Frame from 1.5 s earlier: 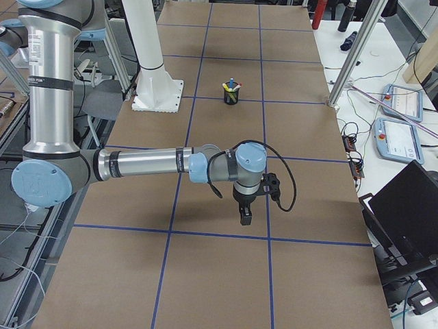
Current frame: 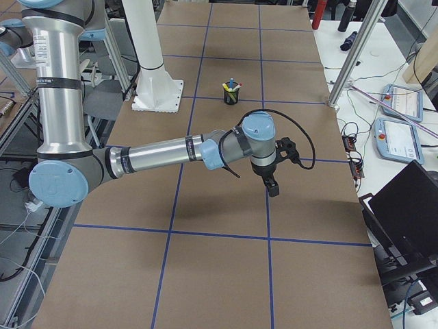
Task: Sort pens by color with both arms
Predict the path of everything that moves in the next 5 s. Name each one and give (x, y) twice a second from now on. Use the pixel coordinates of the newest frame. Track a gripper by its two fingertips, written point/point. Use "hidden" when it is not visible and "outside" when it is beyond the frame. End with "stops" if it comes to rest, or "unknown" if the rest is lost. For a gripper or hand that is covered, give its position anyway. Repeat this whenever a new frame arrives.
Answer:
robot's left gripper: outside outside outside/(259, 2) (261, 16)/(257, 20) (252, 33)/(248, 37) (247, 52)/(241, 57) (245, 65)/(241, 70) (237, 73)/(232, 78) (233, 77)/(229, 80) (230, 79)/(227, 82) (229, 79)/(226, 82)
robot's right gripper: (262, 174)/(272, 194) (270, 163)/(282, 182) (270, 156)/(282, 173) (269, 156)/(282, 173) (269, 157)/(281, 174) (268, 158)/(280, 175) stops

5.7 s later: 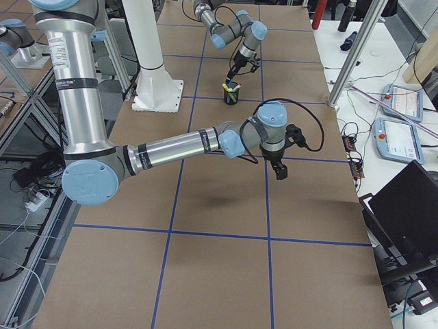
blue marker: (231, 90) (231, 90) (235, 85) (240, 78) (249, 75) (264, 78) (280, 80) hidden hidden hidden hidden
robot's left gripper: (229, 80)/(226, 82) (229, 80)/(227, 82) (229, 78)/(228, 79) (234, 70)/(233, 71) (239, 59)/(238, 59) (248, 59)/(248, 59) (272, 73)/(273, 74) (281, 92)/(281, 93) (272, 106)/(272, 107) (271, 110)/(271, 111) (272, 110)/(272, 112)

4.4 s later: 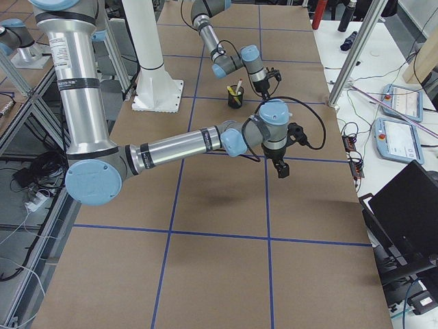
robot's left gripper: (271, 109)/(271, 111) (271, 111)/(272, 112) (272, 107)/(273, 113) (271, 98)/(272, 105) (263, 74)/(264, 81) (254, 50)/(252, 57) (250, 38)/(246, 45) (251, 34)/(245, 40) (251, 30)/(245, 36) stops
robot's right gripper: (269, 158)/(281, 176) (269, 159)/(280, 176) (269, 158)/(280, 176) (272, 147)/(281, 164) (271, 128)/(276, 145) (266, 105)/(270, 121) (254, 85)/(256, 99) (248, 69)/(249, 80) (245, 64)/(246, 71) (242, 76)/(244, 81) (239, 81)/(240, 83)

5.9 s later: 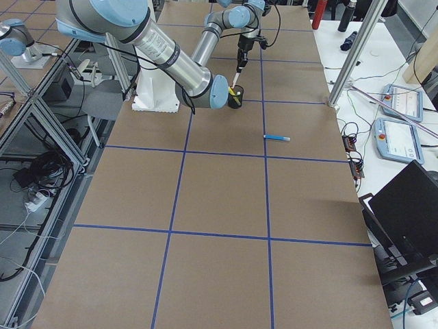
white marker with red cap: (234, 83) (244, 72) (261, 75) (283, 91) (290, 102) (291, 110) (291, 117) (288, 122) (284, 124) (281, 126) (281, 126)
robot's right gripper: (238, 72)/(238, 73) (245, 60)/(245, 62) (262, 64)/(262, 66) (282, 84)/(282, 86) (293, 100)/(293, 101) (294, 107)/(294, 109) (287, 111)/(287, 113) (279, 113)/(279, 115) (276, 113)/(275, 118) (278, 110)/(276, 119) (281, 109)/(279, 120)

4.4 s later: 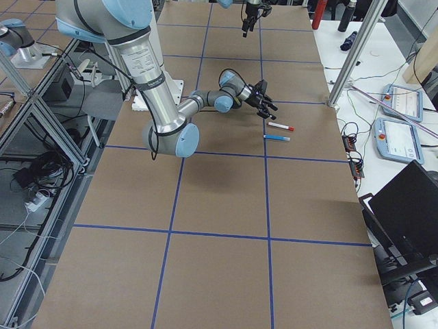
robot's left gripper: (250, 31)/(244, 36) (249, 32)/(244, 37) (244, 38)/(242, 44) (242, 51)/(244, 59) (238, 66)/(244, 76) (236, 79)/(243, 89) (234, 86)/(241, 96) (234, 90)/(238, 96) stops
robot's right gripper: (277, 111)/(275, 118) (281, 108)/(279, 120) (281, 107)/(281, 119) (283, 101)/(288, 113) (286, 100)/(296, 114) stops

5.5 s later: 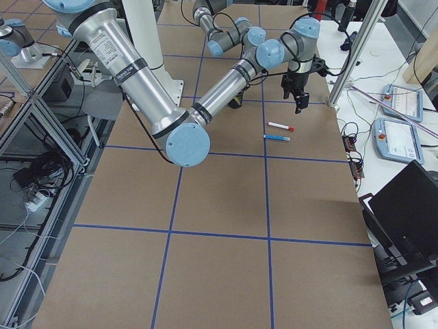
green marker: (235, 97) (236, 94) hidden hidden hidden hidden hidden hidden hidden hidden (279, 112)
robot's left gripper: (237, 91)/(238, 93) (236, 87)/(237, 89) (235, 79)/(236, 81) (236, 63)/(237, 65) (246, 55)/(247, 56) (260, 60)/(260, 62) (279, 74)/(278, 76) (284, 89)/(283, 90) (277, 99)/(276, 101) (274, 102)/(272, 103) (276, 95)/(272, 102)

